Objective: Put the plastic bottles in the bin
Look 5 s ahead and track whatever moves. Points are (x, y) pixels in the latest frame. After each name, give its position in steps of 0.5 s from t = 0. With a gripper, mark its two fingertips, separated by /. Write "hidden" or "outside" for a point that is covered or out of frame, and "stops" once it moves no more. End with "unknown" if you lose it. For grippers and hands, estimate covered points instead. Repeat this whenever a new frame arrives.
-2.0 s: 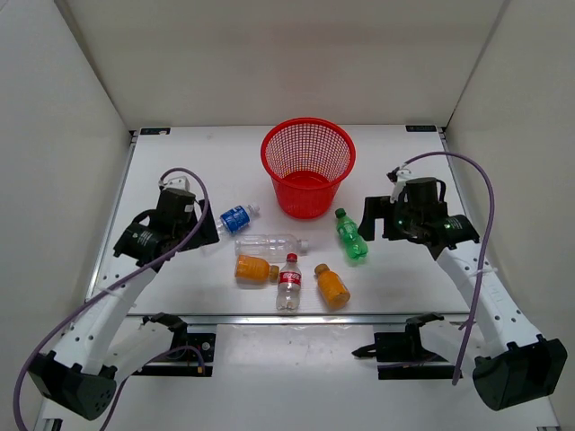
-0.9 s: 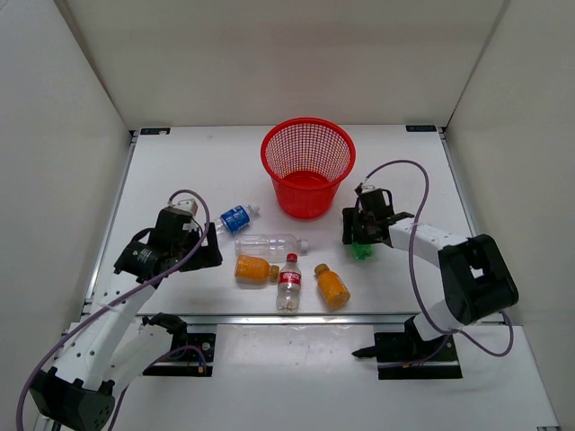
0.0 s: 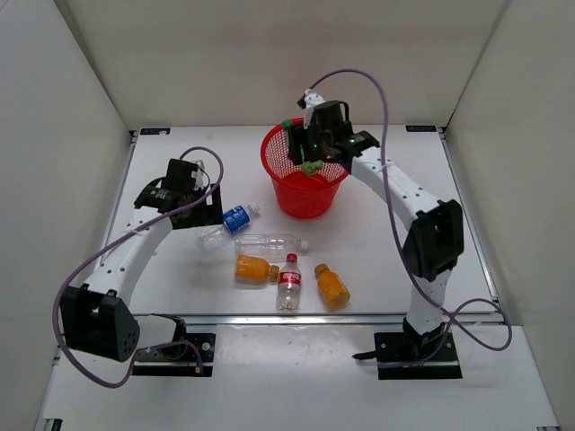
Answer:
green plastic bottle: (304, 148) (302, 183) (299, 192) stops
blue-label clear bottle: (227, 225) (227, 225) (225, 230) (215, 226) (249, 111) (311, 140) (309, 172) (307, 171) stops
orange juice bottle: (332, 286) (332, 286) (332, 286) (332, 286) (332, 286) (332, 286) (331, 285) (325, 272) (298, 207) (317, 150) (315, 183)
robot's left gripper: (190, 226)/(221, 222) (203, 221)/(231, 220) (216, 221)/(242, 224) (209, 219)/(230, 220) (229, 97)/(256, 93) (297, 132)/(324, 126) (263, 154)/(295, 151) (198, 254)/(229, 250) (195, 253)/(226, 248) (206, 245)/(236, 244) (239, 220)/(264, 231)
robot's right gripper: (292, 154)/(307, 148) (298, 155)/(323, 144) (361, 183)/(388, 180) (378, 217)/(405, 222) (377, 238)/(406, 242) (343, 265)/(369, 256) (322, 286)/(345, 271) (325, 293)/(338, 285) (293, 222)/(306, 210) (303, 153)/(322, 145) (332, 157)/(359, 149)

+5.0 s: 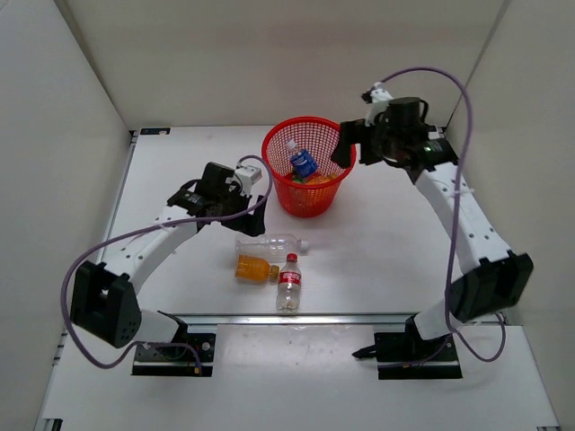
clear bottle with white cap: (270, 245) (270, 245) (268, 243) (257, 234) (221, 198) (269, 108) (320, 126) (316, 151) (314, 158) stops
red-label cola bottle: (289, 284) (289, 284) (289, 284) (289, 284) (289, 284) (289, 284) (289, 284) (289, 284) (291, 281) (300, 237) (316, 157)
orange juice bottle with barcode: (256, 269) (256, 269) (256, 271) (256, 274) (255, 274) (252, 266) (251, 257) (251, 251) stops
robot's left gripper: (239, 220)/(264, 231) (252, 225)/(272, 241) (256, 231)/(274, 248) (248, 241)/(267, 256) (218, 213)/(237, 218) (251, 123)/(272, 123) (307, 144)/(337, 147) (224, 189)/(258, 187) (178, 258)/(210, 249) (179, 259)/(212, 253) (192, 242)/(224, 239)
robot's right gripper: (332, 157)/(359, 149) (370, 192)/(397, 193) (376, 210)/(402, 214) (373, 218)/(400, 220) (369, 229)/(395, 229) (355, 245)/(381, 239) (356, 244)/(382, 240) (308, 271)/(332, 260) (279, 279)/(305, 270) (289, 273)/(308, 264) (300, 136)/(321, 126)

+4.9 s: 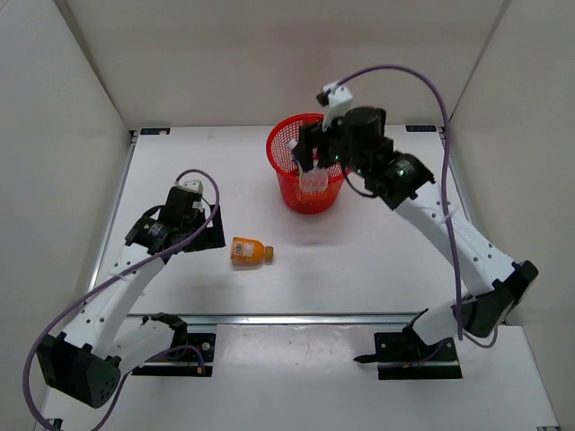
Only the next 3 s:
red-label cola bottle: (313, 160) (334, 146) (337, 157) (337, 157) (337, 156) (337, 157) (333, 162)
orange juice bottle with barcode: (251, 251) (251, 251) (251, 251) (251, 252) (254, 233) (280, 100) (288, 165)
robot's left gripper: (190, 245)/(223, 241) (219, 226)/(248, 228) (239, 234)/(265, 241) (242, 264)/(267, 274) (244, 251)/(264, 253) (283, 116)/(307, 115) (279, 149)/(310, 151)
robot's right gripper: (294, 151)/(314, 141) (316, 136)/(340, 128) (332, 140)/(360, 133) (350, 164)/(379, 161) (375, 200)/(404, 202) (386, 220)/(416, 224) (391, 220)/(421, 225)

